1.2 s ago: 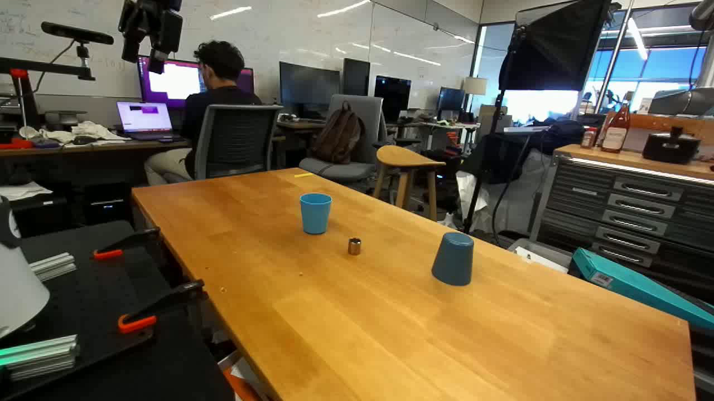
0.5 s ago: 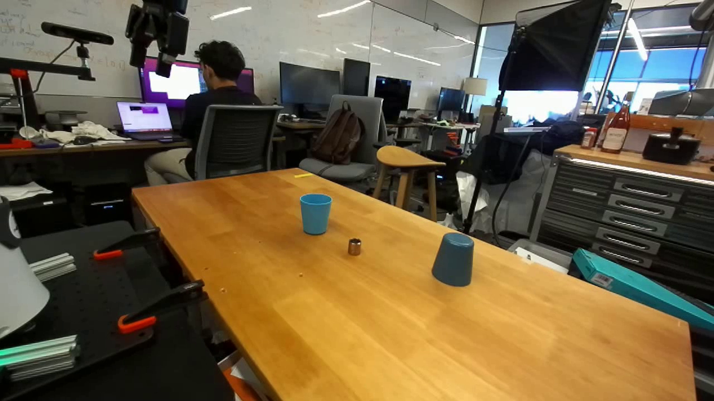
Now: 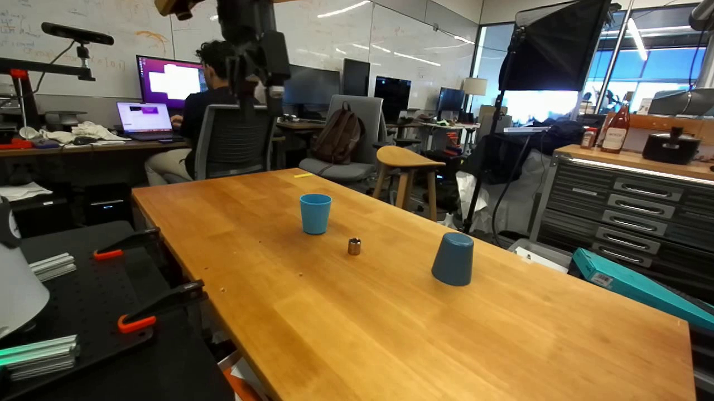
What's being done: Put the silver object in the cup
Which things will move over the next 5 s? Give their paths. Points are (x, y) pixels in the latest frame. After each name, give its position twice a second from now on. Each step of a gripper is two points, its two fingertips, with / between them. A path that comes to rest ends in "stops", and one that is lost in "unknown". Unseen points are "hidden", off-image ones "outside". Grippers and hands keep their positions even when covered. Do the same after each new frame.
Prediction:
small silver metal cylinder: (355, 246) (355, 246) (355, 246) (355, 246) (355, 246) (355, 246) (356, 247) (357, 248) (343, 210) (331, 176) (329, 189)
gripper: (274, 117)/(249, 124) (309, 149)/(283, 154) (327, 216)/(308, 204) (365, 253)/(349, 234) (353, 247)/(344, 225) (350, 250)/(342, 228) (354, 261)/(347, 245) (366, 261)/(361, 254) (345, 219)/(340, 212) (331, 176)/(327, 169) (326, 200)/(323, 192)

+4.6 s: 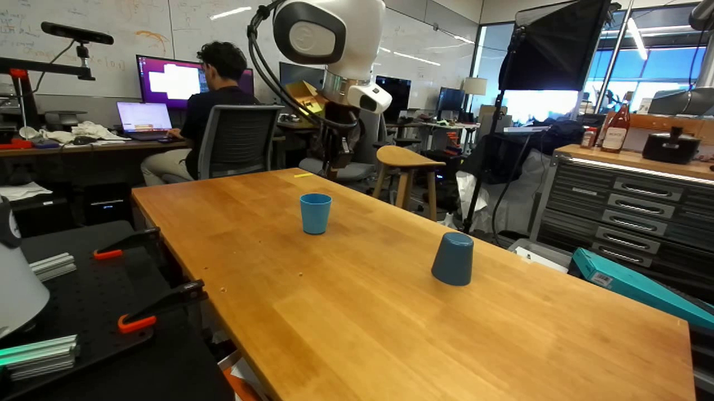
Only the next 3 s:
small silver metal cylinder: (330, 172) (328, 193) (333, 190) (320, 182) (313, 189) hidden hidden
gripper: (331, 178)/(327, 171) (326, 203)/(323, 195) (333, 198)/(331, 189) (319, 186)/(317, 178) (311, 194)/(310, 185) (311, 206)/(309, 190) (319, 200)/(317, 194)

